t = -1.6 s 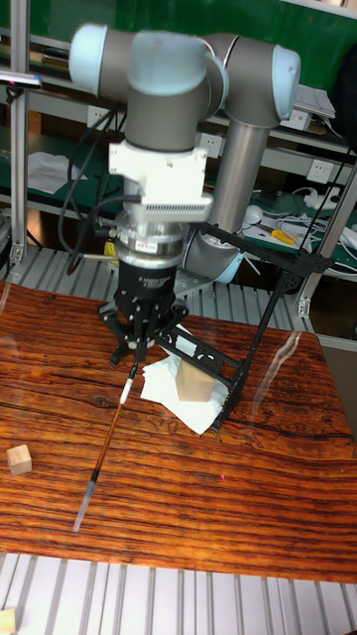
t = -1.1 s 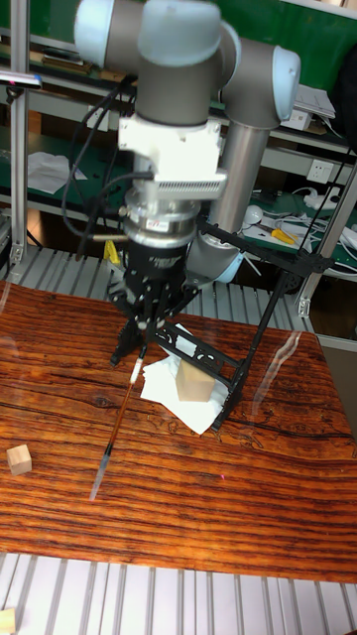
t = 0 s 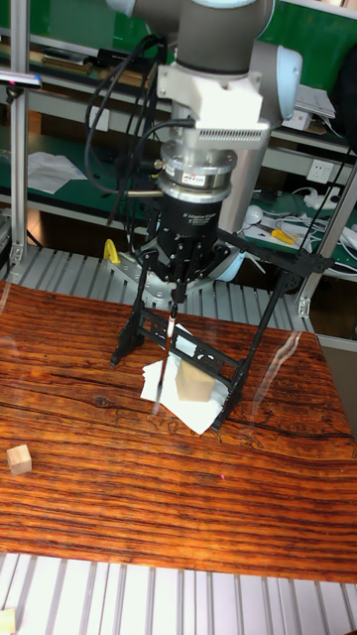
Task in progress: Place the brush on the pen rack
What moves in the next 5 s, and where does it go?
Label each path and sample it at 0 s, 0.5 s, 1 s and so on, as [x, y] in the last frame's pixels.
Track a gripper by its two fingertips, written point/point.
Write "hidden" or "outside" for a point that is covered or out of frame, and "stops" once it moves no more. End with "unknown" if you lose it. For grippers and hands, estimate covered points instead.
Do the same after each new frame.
calligraphy brush with brown handle: [165, 359] [165, 357] [166, 355] [169, 348] [173, 336] [178, 328] [179, 329] [179, 334] [176, 354] [172, 373] [167, 381]
black two-finger gripper: [177, 302]/[182, 302] [182, 296]/[188, 297] [188, 290]/[193, 291] [190, 284]/[195, 285] [190, 278]/[195, 279] [191, 273]/[196, 274] [194, 272]/[199, 273] [192, 278]/[197, 279] [177, 310]/[182, 311] [162, 342]/[167, 342] [149, 355]/[154, 356]

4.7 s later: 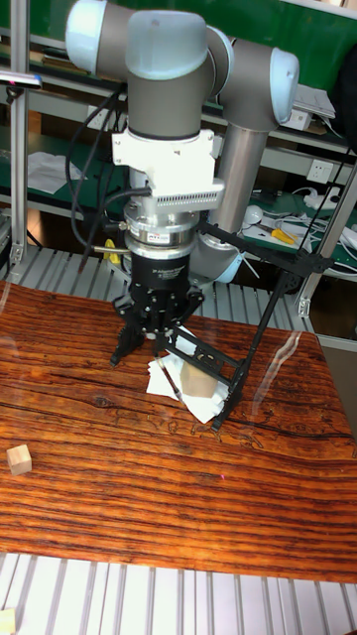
calligraphy brush with brown handle: [170, 381] [165, 381] [159, 382] [154, 382] [117, 426] stops
black two-finger gripper: [156, 354]/[161, 355] [145, 356]/[150, 356] [134, 358]/[139, 358] [123, 359]/[128, 359] [114, 362]/[132, 356] [109, 374]/[127, 371] [104, 386]/[122, 386] [94, 380]/[112, 379] [87, 373]/[104, 371] [99, 368]/[115, 369] [113, 371]/[125, 373]

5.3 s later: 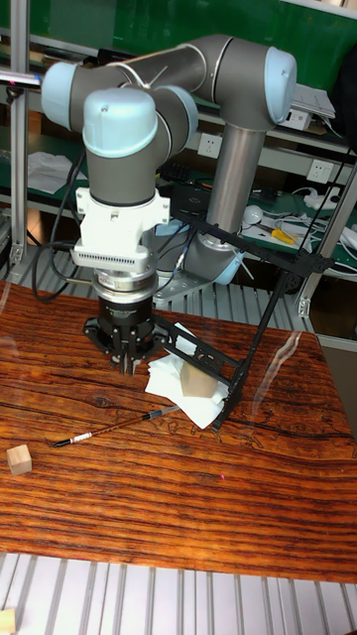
black two-finger gripper: [122, 373]/[131, 375] [120, 382]/[126, 383] [117, 389]/[122, 390] [113, 392]/[118, 393] [109, 395]/[114, 396] [90, 418]/[95, 418] [83, 430]/[89, 431] [89, 428]/[97, 429] [96, 426]/[105, 427] [102, 427]/[112, 427] [108, 429]/[118, 429]

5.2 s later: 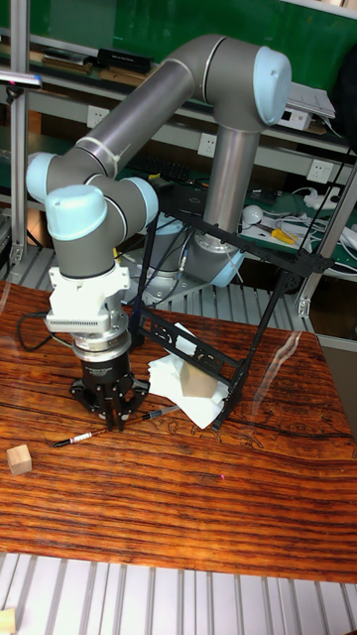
black two-finger gripper: [110, 430]/[121, 430] [115, 426]/[128, 427] [120, 421]/[135, 423] [126, 417]/[142, 420] [123, 416]/[139, 417] [120, 414]/[136, 416] [119, 417]/[135, 418] [119, 417]/[133, 419] [119, 418]/[131, 420] [120, 419]/[130, 421] [122, 420]/[130, 423]

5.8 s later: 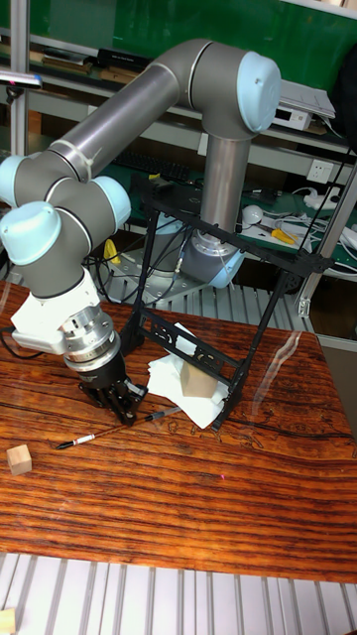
calligraphy brush with brown handle: [119, 429] [119, 429] [119, 430] [119, 431] [119, 432] [118, 433] [114, 430] [110, 424] [106, 418] [102, 418] [101, 419]
black two-finger gripper: [124, 423]/[131, 425] [123, 424]/[135, 427] [120, 426]/[137, 430] [114, 429]/[134, 434] [107, 431]/[129, 439] [112, 432]/[124, 438] [112, 430]/[118, 434] [107, 425]/[113, 428] [101, 420]/[107, 422] [94, 428]/[106, 431] [92, 430]/[106, 433]

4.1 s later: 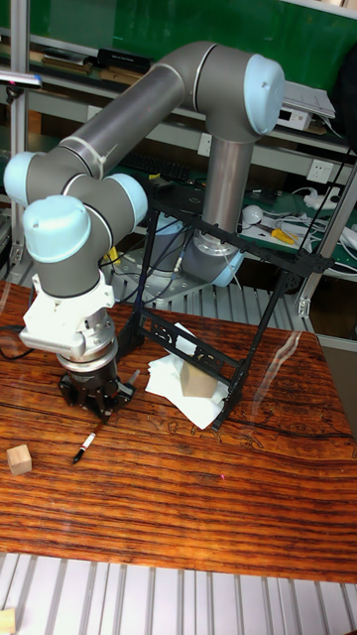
calligraphy brush with brown handle: [105, 417] [102, 419] [101, 419] [101, 419] [101, 420] [101, 420] [102, 421] [102, 421] [102, 421] [94, 424] [86, 426]
black two-finger gripper: [100, 419]/[106, 421] [93, 430]/[106, 433] [92, 429]/[106, 432] [93, 425]/[107, 427] [94, 421]/[108, 423] [97, 421]/[112, 423] [99, 421]/[115, 422] [97, 423]/[112, 424] [94, 424]/[109, 425] [88, 426]/[99, 427] [83, 428]/[89, 428]

